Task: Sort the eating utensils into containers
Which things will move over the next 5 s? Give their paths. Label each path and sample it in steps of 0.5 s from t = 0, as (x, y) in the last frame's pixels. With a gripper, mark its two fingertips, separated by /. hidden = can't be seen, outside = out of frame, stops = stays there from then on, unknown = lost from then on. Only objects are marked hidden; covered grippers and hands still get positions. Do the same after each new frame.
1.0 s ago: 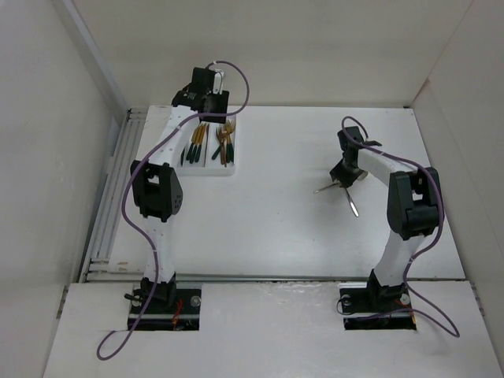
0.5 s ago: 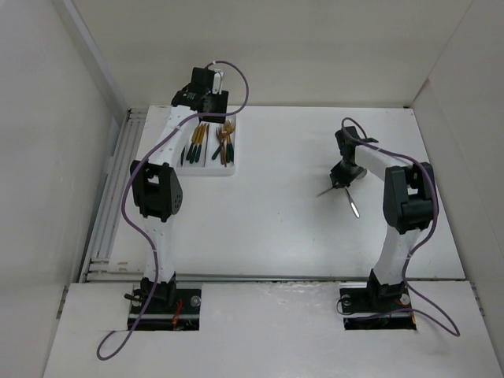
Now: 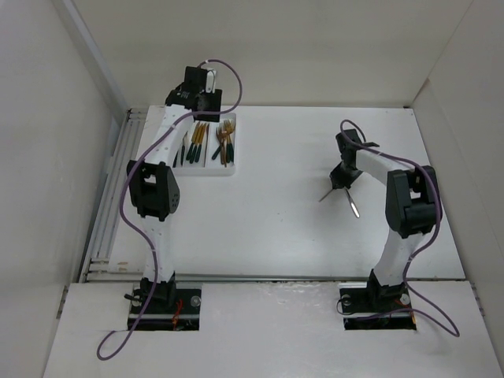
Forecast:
silver spoon: (339, 183) (315, 184) (300, 169) (286, 143) (279, 139) (276, 140) (258, 139) (189, 131) (173, 138) (174, 143) (176, 144)
robot's left gripper: (202, 117)/(217, 119) (207, 119)/(221, 120) (221, 123)/(237, 126) (259, 133)/(269, 135) (276, 137)/(283, 138) (280, 142)/(282, 142) (263, 141)/(265, 141) (192, 125)/(195, 125) (169, 133)/(171, 133) (165, 137)/(178, 138) (158, 125)/(175, 127)
robot's right gripper: (336, 188)/(336, 188) (312, 190)/(312, 190) (301, 183)/(301, 183) (285, 152)/(285, 152) (278, 148)/(278, 148) (277, 149)/(277, 149) (262, 150)/(273, 150) (255, 139)/(267, 138) (253, 132)/(264, 132) (259, 130)/(274, 131) (313, 164)/(335, 166)

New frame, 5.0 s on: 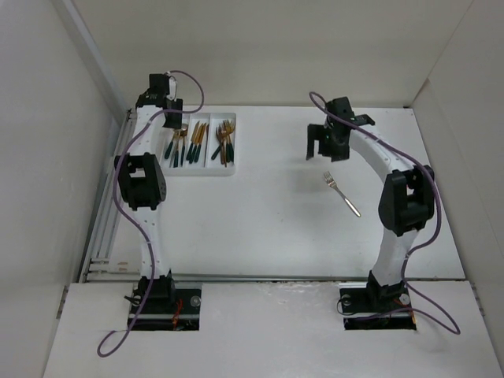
silver fork: (342, 194) (342, 194) (326, 169) (310, 144) (274, 130) (257, 127) (252, 130) (235, 139) (221, 147) stops
robot's left gripper: (158, 126)/(175, 128) (159, 114)/(176, 116) (159, 113)/(177, 114) (179, 113)/(200, 115) (247, 133)/(260, 139) (252, 140)/(255, 140) (251, 139)/(252, 140) (220, 140)/(222, 140) (218, 147)/(226, 142) (177, 104)/(202, 101) (68, 123)/(97, 108)
robot's right gripper: (309, 158)/(332, 160) (338, 193)/(356, 192) (344, 194)/(344, 193) (327, 165)/(327, 165) (262, 120)/(262, 120) (258, 126)/(258, 126) (253, 124)/(257, 128) (250, 117)/(264, 126) (255, 118)/(269, 125) (329, 101)/(347, 114) (394, 107)/(418, 126)

